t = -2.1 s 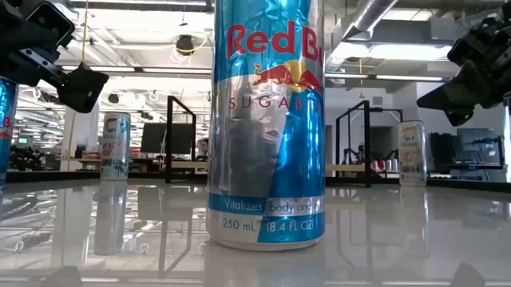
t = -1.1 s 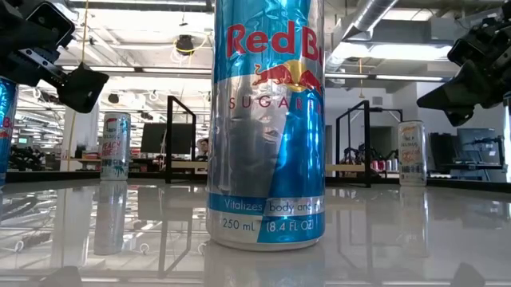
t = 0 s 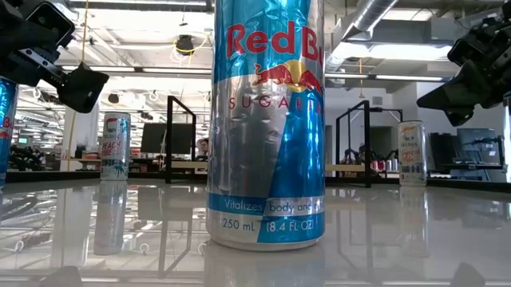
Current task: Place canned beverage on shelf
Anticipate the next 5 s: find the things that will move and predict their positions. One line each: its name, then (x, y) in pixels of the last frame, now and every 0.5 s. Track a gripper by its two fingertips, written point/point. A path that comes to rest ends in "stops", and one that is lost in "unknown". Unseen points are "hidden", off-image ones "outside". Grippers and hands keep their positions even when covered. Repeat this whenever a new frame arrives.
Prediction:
robot's left gripper: (103, 76)/(52, 38) (103, 76)/(53, 36) (126, 78)/(101, 44) (134, 72)/(132, 47) (132, 41)/(133, 23) (173, 49)/(171, 33) (222, 10)/outside (262, 47)/(247, 22) (287, 82)/(285, 65) (287, 108)/(283, 96) (286, 110)/(284, 99)
robot's right gripper: (419, 105)/(418, 106) (419, 105)/(418, 106) (408, 65)/(407, 66) (410, 10)/(409, 11) (384, 12)/(385, 19) outside/(370, 12) outside outside outside outside outside

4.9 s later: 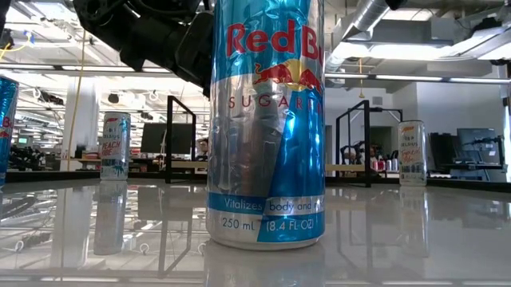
robot's left gripper: (286, 108)/(283, 98) (287, 54)/(286, 42) (252, 88)/(254, 82) (250, 111)/(253, 107) (252, 113)/(256, 109) (249, 88)/(256, 80) (225, 29)/(223, 8) outside outside (183, 6)/(183, 6) (230, 68)/(230, 68)
robot's right gripper: outside outside outside/(344, 3) outside/(335, 10) outside/(335, 10) (320, 24)/(318, 36) (277, 107)/(278, 110) (257, 126)/(257, 127) (247, 118)/(247, 118) (245, 113)/(245, 113) (284, 76)/(284, 76)

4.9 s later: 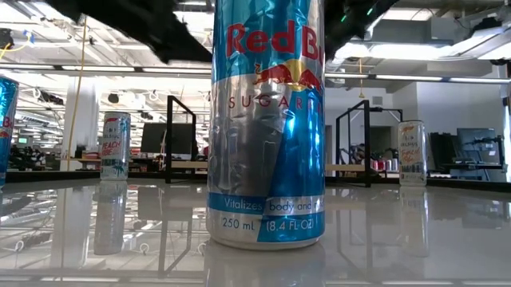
robot's left gripper: (218, 60)/(218, 60) (267, 95)/(267, 95) (264, 113)/(264, 113) (251, 121)/(251, 121) (242, 125)/(242, 125) (235, 127)/(235, 127) (233, 125)/(233, 125) (243, 78)/(243, 78) (216, 21)/(216, 21) outside outside
robot's right gripper: (273, 89)/(273, 89) (322, 60)/(322, 61) (334, 62)/(334, 62) (331, 59)/(331, 59) (331, 59)/(331, 60) (331, 59)/(331, 60) (332, 60)/(332, 61) (333, 53)/(333, 53) outside outside outside

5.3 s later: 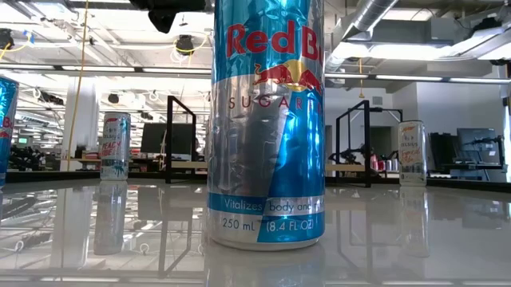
silver Diet Coke can: hidden hidden hidden hidden hidden (408, 137) (387, 149) (387, 149) (387, 149) (380, 149) (364, 150)
robot's left gripper: (205, 3)/(205, 3) (205, 3)/(205, 3) (204, 3)/(204, 3) (204, 5)/(204, 5) (204, 6)/(204, 6) (204, 6)/(204, 6) (202, 11)/(202, 11) (201, 14)/(201, 14) (201, 14)/(201, 14) (205, 17)/(205, 17) (209, 33)/(209, 33)
robot's right gripper: outside outside outside outside outside (389, 116)/(409, 128) (373, 117)/(398, 131) (393, 85)/(413, 103) (419, 118)/(433, 118) (408, 140)/(409, 139) (420, 144)/(421, 143)

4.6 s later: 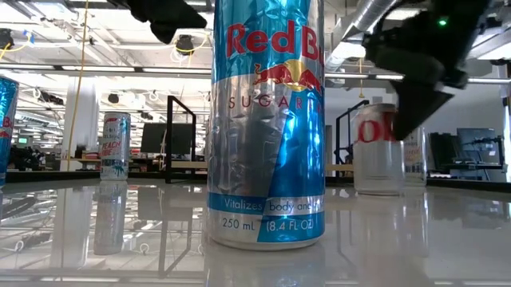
silver Diet Coke can: (378, 149) (360, 150) (343, 151) (328, 151) hidden hidden hidden hidden hidden hidden hidden
robot's left gripper: (206, 24)/(206, 24) (211, 30)/(211, 30) (212, 27)/(212, 27) (207, 34)/(207, 34) (206, 35)/(206, 35) (210, 27)/(210, 27) (204, 31)/(201, 28) (237, 64)/(224, 56) (272, 95)/(265, 83) (274, 118)/(266, 107) (264, 124)/(267, 116)
robot's right gripper: (392, 139)/(393, 138) (416, 139)/(417, 139) (366, 135)/(367, 134) (360, 124)/(360, 124) (326, 145)/(326, 145) (327, 138)/(327, 138) (305, 132)/(305, 132) (323, 113)/(323, 113) (332, 110)/(332, 110) stops

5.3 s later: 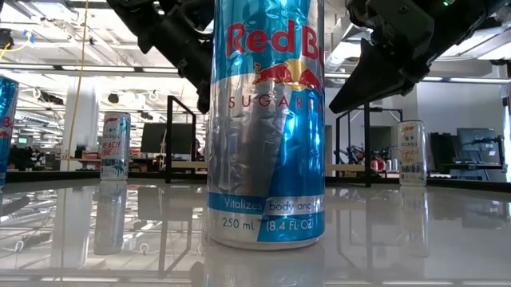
robot's left gripper: (251, 123)/(260, 118) (251, 124)/(262, 116) (258, 95)/(264, 81) (250, 102)/(247, 95) (254, 107)/(253, 98) (258, 117)/(256, 110) (253, 123)/(251, 117) (252, 120)/(256, 115) (248, 86)/(252, 80) (222, 106)/(227, 101) (219, 114)/(224, 110)

